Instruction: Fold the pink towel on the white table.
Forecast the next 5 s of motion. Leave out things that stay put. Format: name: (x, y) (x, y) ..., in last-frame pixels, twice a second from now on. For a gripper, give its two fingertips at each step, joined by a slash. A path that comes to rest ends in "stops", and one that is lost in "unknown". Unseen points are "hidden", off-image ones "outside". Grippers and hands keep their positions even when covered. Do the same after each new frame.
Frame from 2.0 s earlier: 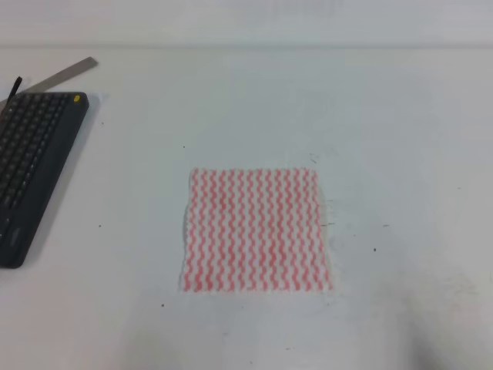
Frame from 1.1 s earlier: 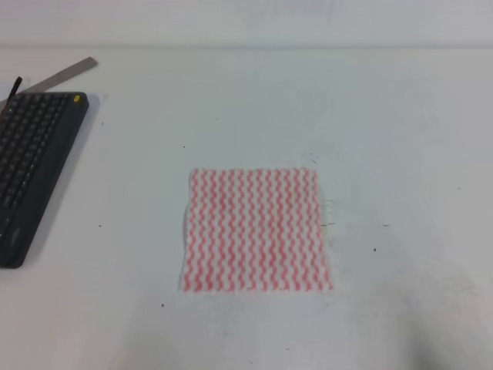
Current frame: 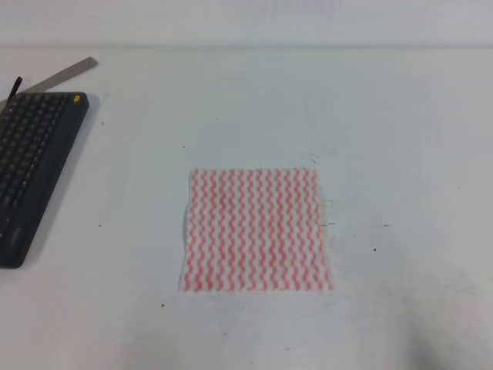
left gripper: outside outside outside outside outside (72, 224)/(69, 211) (145, 240)/(141, 223) (183, 248)/(177, 229) stops
right gripper: outside outside outside outside outside (454, 276)/(459, 261) (375, 252)/(377, 236) (330, 259)/(331, 244) (324, 277)/(326, 257) (320, 285)/(322, 257) (316, 290)/(316, 258)

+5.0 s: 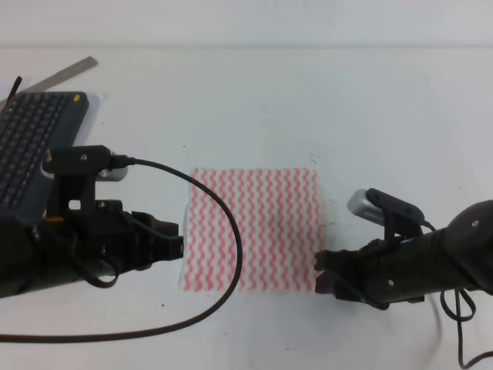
pink zigzag towel: (256, 230) (256, 230) (256, 230) (255, 230) (252, 228) (250, 227) (246, 220) stops
left gripper: (183, 248)/(178, 230) (183, 249)/(179, 230) (185, 251)/(180, 233) (185, 257)/(182, 236) (192, 254)/(174, 231) (200, 251)/(167, 227) (210, 258)/(181, 220) (229, 279)/(206, 240) (236, 286)/(216, 245) (232, 295)/(213, 258) (230, 288)/(215, 264)
right gripper: (316, 290)/(316, 258) (303, 276)/(303, 244) (303, 275)/(301, 243) (309, 277)/(302, 244) (303, 260)/(300, 228) (297, 243)/(297, 211) (294, 214)/(305, 185) (293, 211)/(306, 182) (292, 209)/(305, 180) stops

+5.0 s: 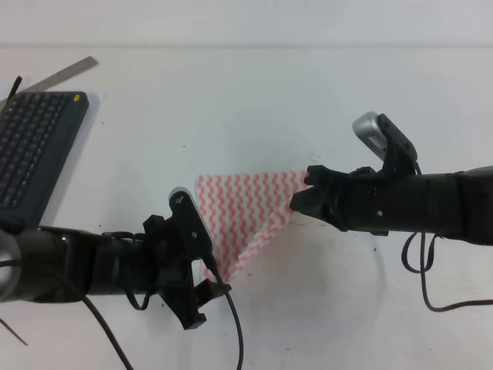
pink zigzag towel: (245, 217) (245, 216) (245, 215) (246, 214) (247, 213) (250, 211) (253, 205) (256, 201) (260, 201) (263, 202) (264, 203)
left gripper: (230, 288)/(215, 264) (233, 289)/(216, 267) (232, 283)/(220, 264) (226, 272)/(220, 263) (220, 257)/(215, 250) (213, 244)/(210, 238) (213, 213)/(210, 207) (212, 189)/(209, 184) stops
right gripper: (290, 206)/(305, 178) (291, 201)/(306, 173) (290, 200)/(306, 174) (290, 201)/(306, 175) (290, 204)/(305, 178) (295, 209)/(308, 182) (305, 207)/(318, 180) (309, 210)/(320, 182) (315, 206)/(324, 178) (318, 209)/(325, 181) (314, 213)/(320, 184)

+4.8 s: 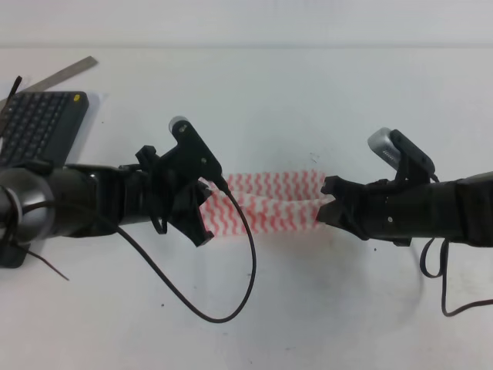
left gripper: (212, 193)/(208, 186) (214, 181)/(210, 175) (216, 178)/(212, 172) (217, 180)/(213, 174) (217, 184)/(213, 177) (219, 186)/(215, 179) (220, 176)/(217, 170) (222, 172)/(217, 164) (225, 176)/(218, 166) (226, 176)/(217, 164) (222, 158)/(212, 146)
right gripper: (317, 218)/(322, 189) (310, 206)/(316, 178) (308, 202)/(314, 174) (309, 202)/(314, 174) (311, 201)/(314, 172) (311, 198)/(314, 169) (306, 196)/(310, 168) (300, 190)/(305, 165) (296, 181)/(303, 159) (291, 173)/(301, 153) (288, 170)/(302, 150)

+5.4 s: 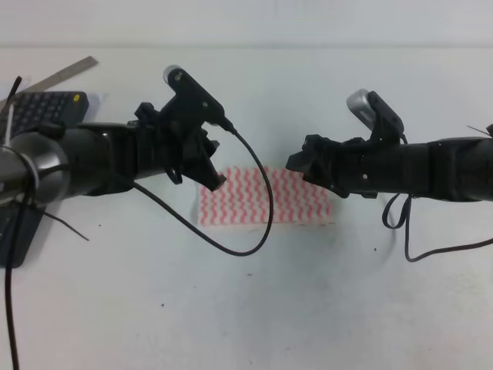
pink zigzag towel: (265, 197) (265, 197) (265, 197) (264, 197) (263, 197) (263, 197) (263, 197) (281, 197) stops
left gripper: (219, 144)/(207, 133) (234, 174)/(224, 152) (236, 196)/(225, 175) (236, 194)/(224, 172) (237, 187)/(225, 163) (250, 210)/(243, 189) (249, 212)/(241, 193) (254, 210)/(248, 192) (259, 211)/(256, 196) (255, 217)/(249, 201) (252, 214)/(248, 195)
right gripper: (286, 167)/(303, 147) (283, 173)/(299, 155) (291, 194)/(301, 173) (298, 197)/(304, 174) (305, 195)/(307, 171) (293, 197)/(301, 170) (299, 214)/(303, 186) (319, 206)/(328, 175) (314, 195)/(326, 164) (317, 175)/(327, 147) (323, 161)/(330, 134)

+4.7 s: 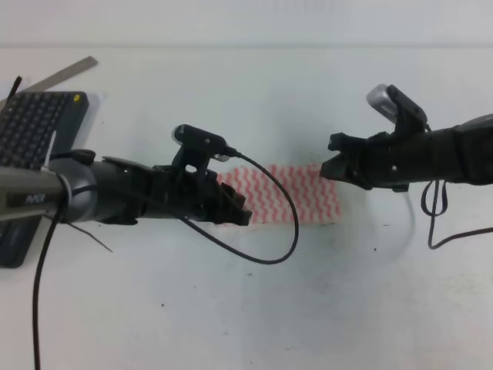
right gripper: (320, 173)/(329, 146) (325, 153)/(331, 126) (311, 156)/(320, 129) (305, 160)/(311, 136) (307, 161)/(309, 139) (309, 162)/(308, 142) (299, 159)/(303, 144) (289, 164)/(296, 151) (288, 165)/(294, 152) (295, 163)/(301, 149) (319, 156)/(327, 139)

